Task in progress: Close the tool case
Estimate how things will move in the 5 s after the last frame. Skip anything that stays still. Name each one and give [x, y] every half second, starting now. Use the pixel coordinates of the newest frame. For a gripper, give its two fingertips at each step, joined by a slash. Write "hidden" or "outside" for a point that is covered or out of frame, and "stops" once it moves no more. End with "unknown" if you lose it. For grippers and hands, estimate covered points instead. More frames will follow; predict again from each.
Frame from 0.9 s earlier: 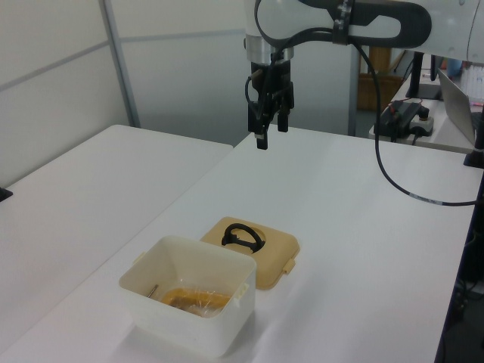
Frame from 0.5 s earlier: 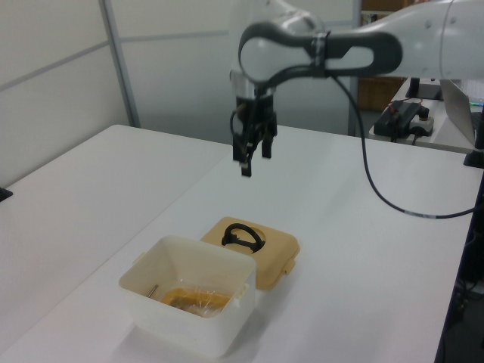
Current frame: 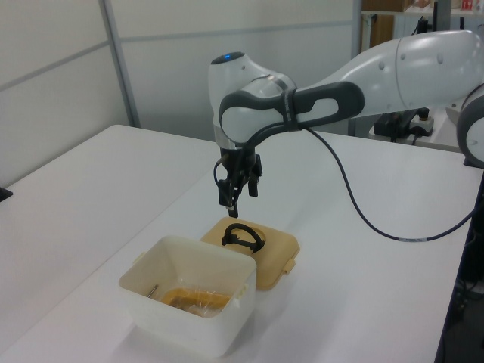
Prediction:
tan lid with black handle: [246, 252] [246, 252] [246, 252] [246, 252] [242, 240] [247, 216] [239, 205] [222, 221] [206, 243] [198, 262] [198, 269]
gripper: [253, 197]/[235, 216] [256, 213]/[239, 234] [253, 221]/[240, 236] [249, 230]/[246, 234] [244, 222]/[242, 224] [252, 193]/[250, 196] [246, 177]/[244, 179] [222, 198]/[220, 201] [209, 216]/[207, 218] [202, 234]/[199, 237] [202, 242]/[200, 245]

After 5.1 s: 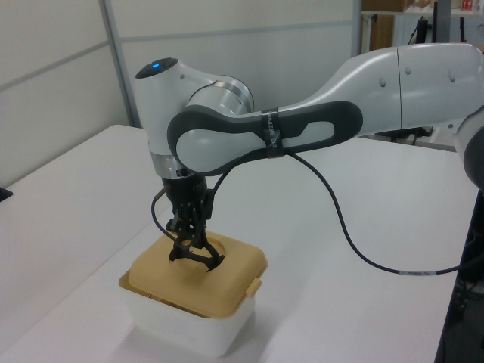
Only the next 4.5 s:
gripper: [201, 243]/[199, 246] [194, 244]/[191, 247] [191, 244]/[187, 248] [193, 244]/[177, 261] [205, 230]/[179, 258] [227, 199]/[204, 226] [260, 163]/[240, 187] [282, 146]/[264, 168] [286, 142]/[268, 163] [299, 131]/[280, 152]

